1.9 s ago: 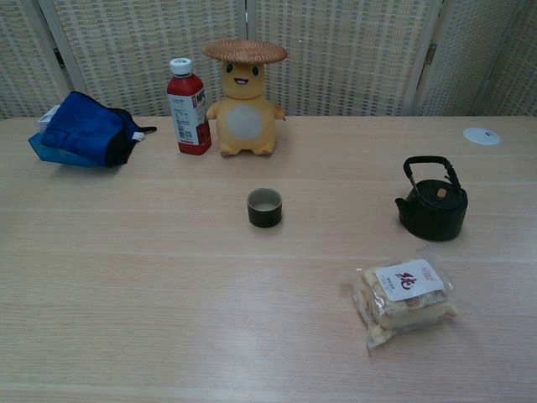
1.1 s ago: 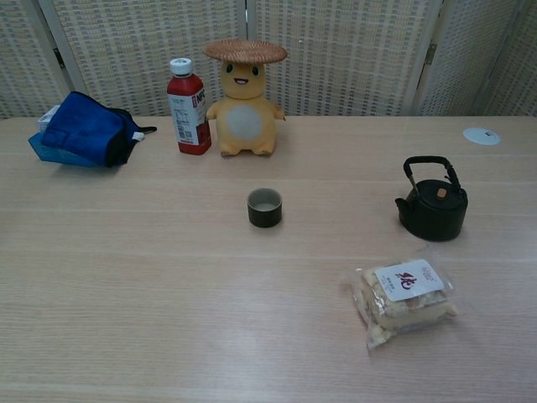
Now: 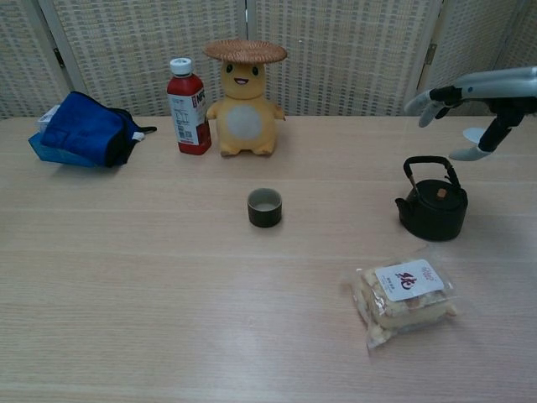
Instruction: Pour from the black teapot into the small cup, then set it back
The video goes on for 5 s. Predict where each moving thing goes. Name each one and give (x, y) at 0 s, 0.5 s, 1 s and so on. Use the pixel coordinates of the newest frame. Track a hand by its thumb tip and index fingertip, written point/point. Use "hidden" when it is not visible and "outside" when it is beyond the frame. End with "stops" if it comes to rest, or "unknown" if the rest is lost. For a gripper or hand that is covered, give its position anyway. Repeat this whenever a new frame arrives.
black teapot: (433, 205) (433, 205) (433, 205) (437, 207) (437, 207) (440, 213) stops
five-fingered robot hand: (450, 156)/(405, 110) (423, 155)/(390, 130) (416, 166)/(385, 143) (420, 162)/(389, 139) (429, 153)/(393, 128) (455, 172)/(404, 133) (483, 204)/(437, 165) (498, 228)/(455, 189) (470, 225)/(456, 194) (460, 228)/(458, 201) (451, 236)/(451, 210)

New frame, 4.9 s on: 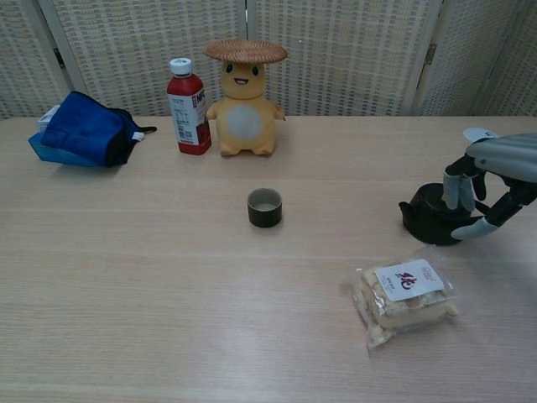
black teapot: (440, 214) (440, 214) (440, 214) (442, 215) (444, 216) (441, 211) (432, 195) (412, 173) (399, 161) (368, 152) (329, 155)
five-fingered robot hand: (452, 234)/(451, 208) (448, 243)/(447, 216) (454, 256)/(452, 228) (466, 266)/(463, 239) (473, 259)/(479, 233) (446, 223)/(476, 196) (404, 176)/(451, 151) (383, 149)/(429, 127) (367, 133)/(409, 118) (331, 130)/(368, 114) (291, 139)/(323, 121)

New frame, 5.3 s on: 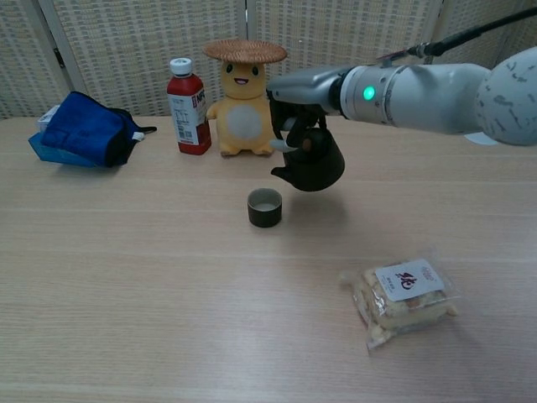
black teapot: (309, 154) (301, 147) (297, 145) (300, 144) (303, 142) (305, 143) (305, 147) (322, 148) (376, 158) (416, 176) (416, 185)
five-fingered robot hand: (269, 144)/(298, 124) (259, 145)/(283, 123) (253, 150)/(275, 127) (255, 150)/(276, 128) (259, 150)/(279, 128) (262, 151)/(281, 129) (262, 149)/(284, 127) (285, 136)/(313, 118) (346, 132)/(381, 120) (393, 155)/(429, 139) (408, 176)/(444, 147)

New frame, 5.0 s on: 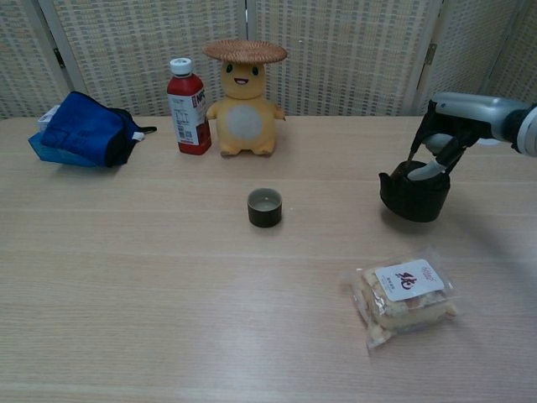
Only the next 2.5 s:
black teapot: (416, 185) (427, 188) (433, 197) (431, 201) stops
five-fingered robot hand: (408, 176)/(444, 147) (421, 183)/(453, 151) (427, 195)/(457, 164) (428, 200)/(449, 172) (436, 193)/(426, 166) (452, 175)/(423, 123)

